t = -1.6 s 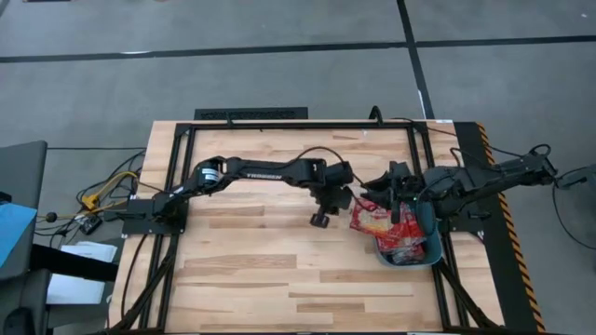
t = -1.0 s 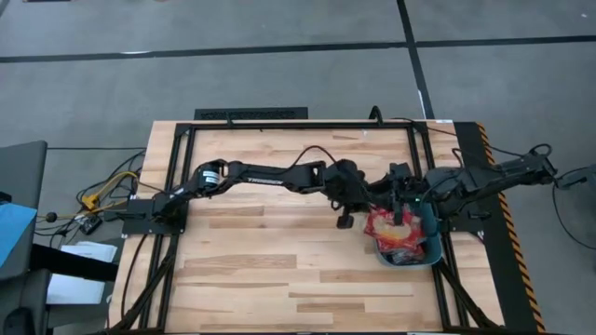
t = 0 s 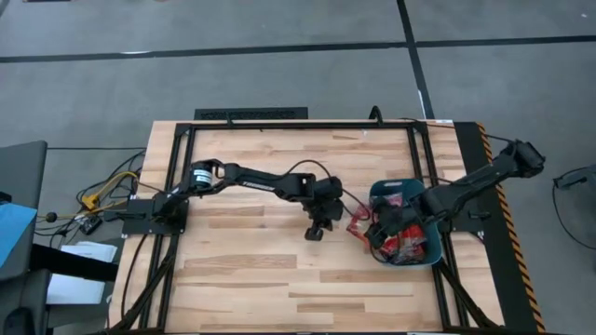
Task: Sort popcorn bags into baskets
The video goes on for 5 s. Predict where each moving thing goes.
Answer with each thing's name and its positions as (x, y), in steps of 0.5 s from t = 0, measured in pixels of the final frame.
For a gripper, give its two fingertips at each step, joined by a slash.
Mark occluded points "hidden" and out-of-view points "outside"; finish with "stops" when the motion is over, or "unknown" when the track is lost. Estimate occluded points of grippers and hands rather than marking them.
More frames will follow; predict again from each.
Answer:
red popcorn bag: (370, 227) (346, 230) (327, 232) (325, 232) (325, 232) (325, 232) (324, 230) (338, 229) (363, 226) (399, 219) (411, 223)
robot's left gripper: (333, 229)/(333, 229) (349, 233)/(349, 233) (346, 231)/(346, 231) (277, 224)/(277, 224) (251, 217)/(251, 217) (248, 216)/(248, 216) (248, 216)/(248, 216) stops
robot's right gripper: (364, 237)/(369, 232) (377, 218)/(384, 213) (362, 224)/(367, 217) (330, 228)/(335, 221) (321, 231)/(323, 222) (321, 243)/(321, 223) (321, 234)/(322, 226) (324, 226)/(324, 226) (355, 217)/(355, 216) (394, 219)/(395, 219) (408, 221)/(411, 221)

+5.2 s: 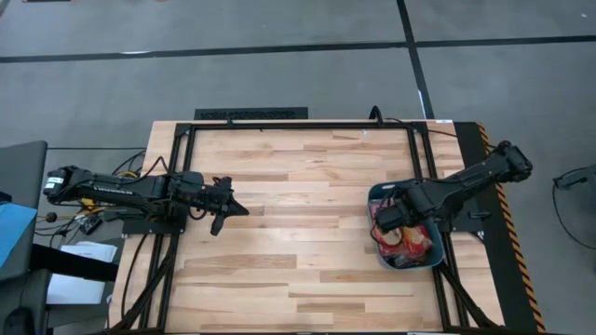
robot's left gripper: (249, 212)/(249, 212) (247, 212)/(247, 212) (235, 205)/(235, 205) (219, 195)/(219, 195) (238, 201)/(238, 201) (240, 204)/(240, 204) (241, 194)/(241, 194) (240, 198)/(240, 198) (234, 186)/(234, 186) (235, 189)/(235, 189) (235, 191)/(235, 191)
robot's right gripper: (405, 220)/(410, 219) (373, 201)/(384, 197) (344, 194)/(349, 183) (351, 168)/(353, 157) (373, 169)/(373, 160) (378, 175)/(378, 167) (372, 181)/(374, 172) stops

